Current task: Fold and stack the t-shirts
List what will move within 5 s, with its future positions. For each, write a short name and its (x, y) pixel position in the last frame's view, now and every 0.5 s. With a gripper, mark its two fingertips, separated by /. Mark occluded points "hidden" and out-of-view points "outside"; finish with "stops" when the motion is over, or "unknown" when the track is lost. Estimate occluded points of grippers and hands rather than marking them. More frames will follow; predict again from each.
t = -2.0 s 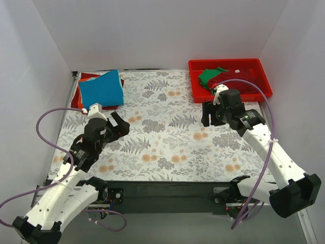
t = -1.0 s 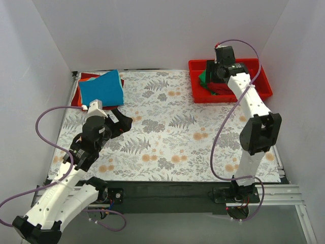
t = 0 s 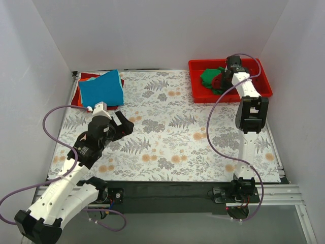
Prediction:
dark red t-shirt: (233, 81) (231, 71) (223, 77) (223, 79) (223, 79) (224, 80) (224, 80) (241, 63) (242, 67) (183, 85) (156, 119)
green t-shirt: (214, 80) (213, 78) (216, 84) (214, 85) (214, 84) (212, 81) (212, 81) (215, 82) (214, 95) stops
robot's right gripper: (223, 89)/(224, 89) (236, 57)/(236, 57) (230, 63)/(230, 63) (224, 67)/(235, 69) (242, 73)/(252, 77) (233, 83)/(242, 87) (233, 84)/(233, 84) (262, 24)/(262, 24) outside (181, 24)/(181, 24) (199, 81)/(208, 82)

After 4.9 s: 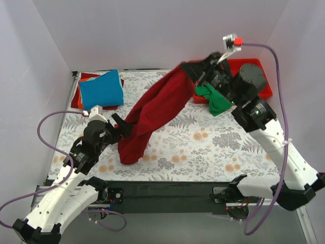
dark red t-shirt: (153, 112) (165, 140) stops
robot's left gripper: (124, 134)/(129, 120) (123, 138)/(128, 123) (124, 150)/(128, 136) (126, 156)/(127, 147) (126, 151)/(128, 144) (126, 151)/(127, 145) (126, 151)/(126, 147) (124, 148)/(124, 148) (121, 124)/(121, 124) (121, 145)/(122, 141) (123, 150)/(124, 145)
robot's right gripper: (182, 61)/(182, 61) (191, 106)/(203, 106) (179, 146)/(189, 144) (179, 152)/(189, 151) (176, 159)/(186, 156) (173, 162)/(182, 159) (171, 163)/(180, 159) (175, 160)/(175, 160) (180, 133)/(180, 133) (200, 134)/(200, 134) (203, 134)/(203, 134)

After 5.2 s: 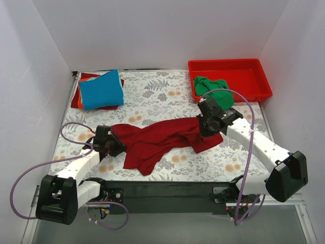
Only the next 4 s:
dark red t-shirt: (164, 140) (165, 139) (146, 100) (149, 74) (207, 113) (219, 128) (222, 138) stops
robot's left gripper: (126, 149)/(126, 146) (126, 128)/(126, 128) (104, 49)/(104, 49) (75, 26)/(75, 26) (43, 33)/(43, 33) (147, 108)/(147, 107) (184, 139)/(189, 136) (195, 153)/(204, 149) (201, 152)/(201, 152)
robot's right gripper: (202, 134)/(202, 134) (201, 124)/(201, 124) (207, 55)/(207, 55) (234, 46)/(234, 46) (256, 41)/(256, 41) (233, 93)/(233, 93) (234, 100)/(234, 100) (234, 102)/(234, 102) (236, 104)/(236, 104)

